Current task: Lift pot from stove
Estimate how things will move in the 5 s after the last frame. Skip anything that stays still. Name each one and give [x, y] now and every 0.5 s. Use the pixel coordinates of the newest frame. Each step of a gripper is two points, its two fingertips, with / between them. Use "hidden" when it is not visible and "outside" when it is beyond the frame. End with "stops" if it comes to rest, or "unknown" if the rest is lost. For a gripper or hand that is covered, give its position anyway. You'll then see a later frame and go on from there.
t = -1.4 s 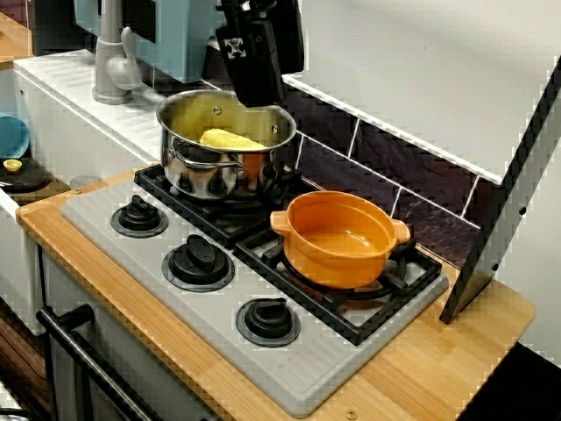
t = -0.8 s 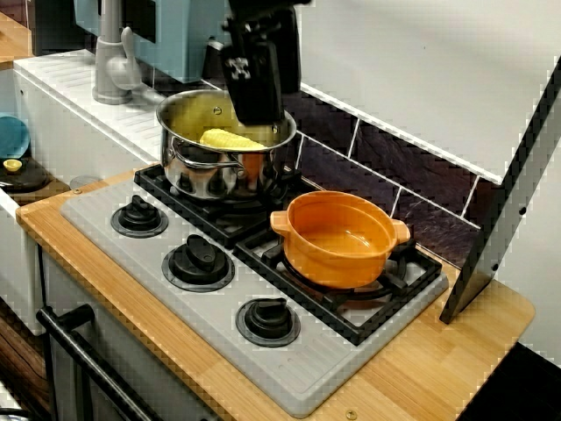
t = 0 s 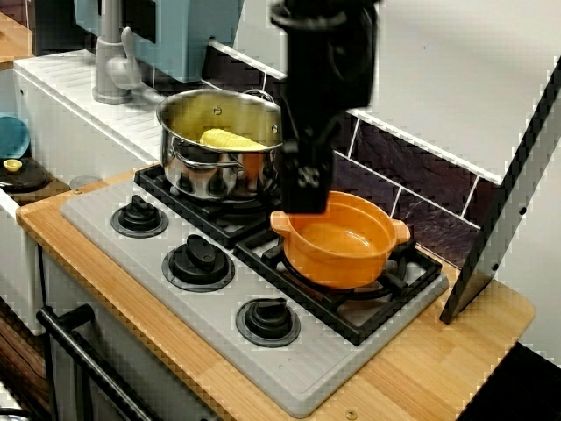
orange pot: [339, 239] [339, 239] [339, 239] [339, 239] [339, 239] [339, 239] [339, 239] [339, 239] [339, 239] [325, 233] [322, 232]
black robot gripper: [304, 210]/[288, 166] [330, 217]/[309, 172] [356, 225]/[331, 179] [373, 234]/[347, 187] [370, 255]/[349, 205] [352, 280]/[337, 228] [344, 292]/[331, 239] [340, 300]/[329, 247] [336, 308]/[327, 255] [334, 299]/[327, 264] [332, 297]/[326, 267]

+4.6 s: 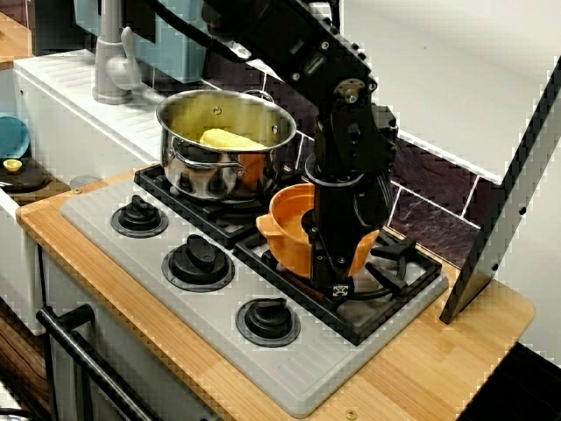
orange pot: [322, 232] [321, 231] [319, 228] [317, 220] [315, 213] [319, 196] [323, 172] [323, 154] [323, 134] [329, 125] [330, 111]
black robot gripper: [333, 297]/[327, 266] [332, 297]/[326, 266] [329, 290]/[324, 261] [326, 276]/[322, 250] [323, 261]/[320, 239] [329, 242]/[325, 222] [335, 217]/[330, 197] [335, 197]/[330, 179] [335, 175]/[330, 157] [342, 163]/[337, 147] [344, 148]/[338, 132]

